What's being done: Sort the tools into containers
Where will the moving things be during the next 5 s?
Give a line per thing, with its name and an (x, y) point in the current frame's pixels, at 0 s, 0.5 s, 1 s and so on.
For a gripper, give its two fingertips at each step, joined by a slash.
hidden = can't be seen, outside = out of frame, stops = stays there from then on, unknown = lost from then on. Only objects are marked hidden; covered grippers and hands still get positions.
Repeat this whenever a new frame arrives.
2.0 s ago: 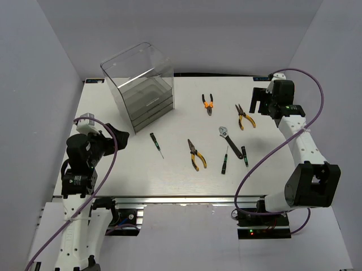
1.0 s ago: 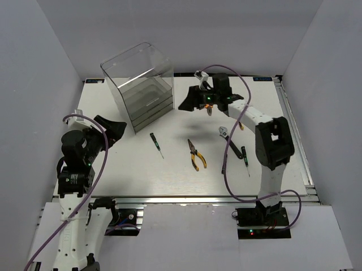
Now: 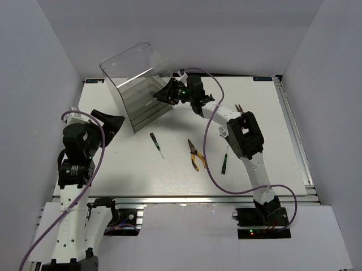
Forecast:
robot's left gripper: (113, 130)/(123, 117) (115, 129)/(124, 116) (116, 122)/(127, 112) (120, 115)/(131, 107) (127, 109)/(136, 102) (131, 102)/(139, 97) (135, 97)/(139, 94) (135, 88)/(136, 88) (134, 83)/(135, 83) stops
robot's right gripper: (153, 96)/(157, 99) (155, 97)/(155, 98) (158, 96)/(158, 96) (162, 90)/(162, 90) (163, 85)/(163, 85) (162, 84)/(163, 84) (160, 84)/(160, 84) (162, 94)/(167, 94) (192, 100)/(201, 97) (200, 115)/(208, 110) (223, 130)/(232, 121)

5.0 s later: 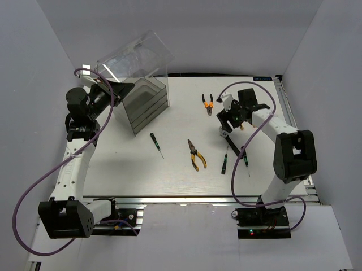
black-handled adjustable wrench: (230, 142) (230, 142) (230, 142) (230, 141) (220, 132) (194, 117) (159, 103) (147, 97) (139, 99) stops
robot's right gripper: (223, 128)/(231, 120) (227, 138)/(237, 130) (223, 140)/(230, 136) (224, 138)/(227, 136) (217, 130)/(219, 127) (187, 115)/(187, 111) (153, 104)/(152, 100) (141, 99)/(141, 95) (132, 102)/(131, 98) (131, 104)/(130, 95) (142, 108)/(140, 97)

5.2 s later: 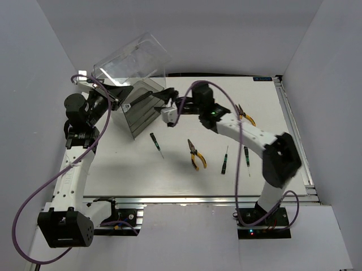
clear plastic drawer organizer with lid: (135, 82) (133, 88) (132, 91) (131, 91) (129, 90) (128, 89) (128, 89) (125, 88) stops
black-handled adjustable wrench: (137, 100) (137, 101) (137, 101) (136, 101) (135, 100) (134, 99) (134, 99) (132, 98) stops
robot's left gripper: (131, 87)/(131, 86) (127, 119)/(132, 106) (135, 138)/(141, 128) (130, 129)/(139, 121) (124, 129)/(133, 120) (125, 131)/(133, 121) (126, 134)/(135, 124) stops
robot's right gripper: (153, 108)/(152, 96) (179, 134)/(178, 119) (183, 132)/(185, 120) (160, 113)/(166, 114) (149, 110)/(151, 112) (155, 120)/(155, 120) (146, 110)/(150, 112) (143, 107)/(146, 109) (142, 108)/(143, 108) (143, 108)/(143, 108) (151, 112)/(151, 112)

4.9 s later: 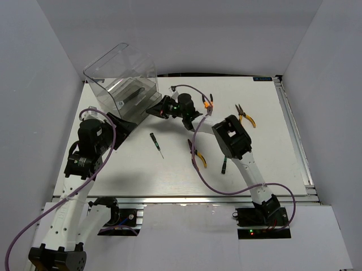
small black and green screwdriver: (156, 145) (156, 145) (156, 145) (156, 145) (157, 145) (160, 146) (166, 132) (150, 112) hidden hidden hidden
robot's left gripper: (127, 134)/(136, 124) (130, 138)/(138, 128) (144, 146)/(153, 139) (150, 152)/(164, 148) (152, 146)/(162, 143) (158, 145)/(160, 144) (170, 133)/(172, 134) (147, 102)/(149, 103) (144, 101)/(150, 106) (149, 100)/(161, 105) (136, 111)/(154, 112)
robot's right gripper: (148, 111)/(148, 111) (161, 115)/(161, 116) (164, 115)/(168, 115) (195, 122)/(199, 113) (208, 130)/(212, 120) (212, 129)/(216, 119) (216, 129)/(220, 119) (218, 132)/(221, 121) (219, 133)/(222, 122) (231, 142)/(237, 136) (245, 152)/(255, 148)

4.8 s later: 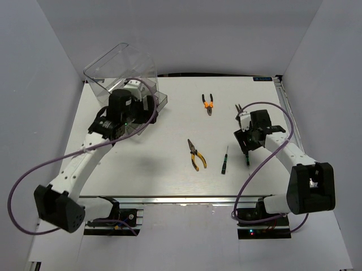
small black and green screwdriver: (247, 160) (235, 145) (223, 130) (205, 121) hidden hidden hidden (146, 115) stops
robot's left gripper: (139, 111)/(157, 113) (130, 112)/(149, 112) (129, 113)/(147, 112) (116, 106)/(135, 103) (100, 112)/(118, 107) (100, 115)/(118, 110) (151, 110)/(151, 110) (201, 146)/(211, 146) (221, 156)/(232, 160) (223, 161)/(225, 162) (220, 160)/(222, 161)
robot's right gripper: (243, 150)/(254, 145) (245, 155)/(249, 154) (236, 137)/(238, 136) (172, 111)/(171, 110) (140, 113)/(139, 111) (145, 113)/(136, 104) (194, 98)/(194, 98) (253, 129)/(261, 126) (254, 134)/(262, 132) stops

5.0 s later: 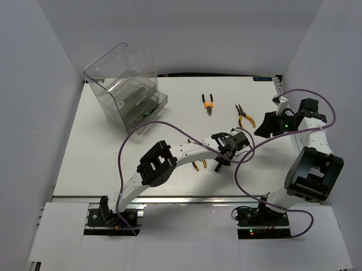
small black and green screwdriver: (222, 160) (196, 127) (165, 109) (152, 107) (150, 111) hidden hidden hidden hidden hidden hidden
robot's left gripper: (220, 160)/(222, 161) (206, 129)/(208, 129) (156, 105)/(157, 106) (144, 104)/(148, 106) (158, 104)/(158, 104) (161, 120)/(161, 120) (144, 113)/(156, 116) (144, 110)/(156, 113) (155, 116)/(155, 116) (130, 119)/(142, 115) (120, 133)/(132, 125)
robot's right gripper: (254, 133)/(262, 130) (253, 133)/(260, 130) (238, 135)/(245, 130) (235, 134)/(241, 128) (232, 135)/(235, 129) (227, 133)/(227, 133) (226, 133)/(226, 132) (226, 133)/(226, 132) (214, 135)/(215, 134) (165, 123)/(168, 123) (148, 119)/(151, 120)

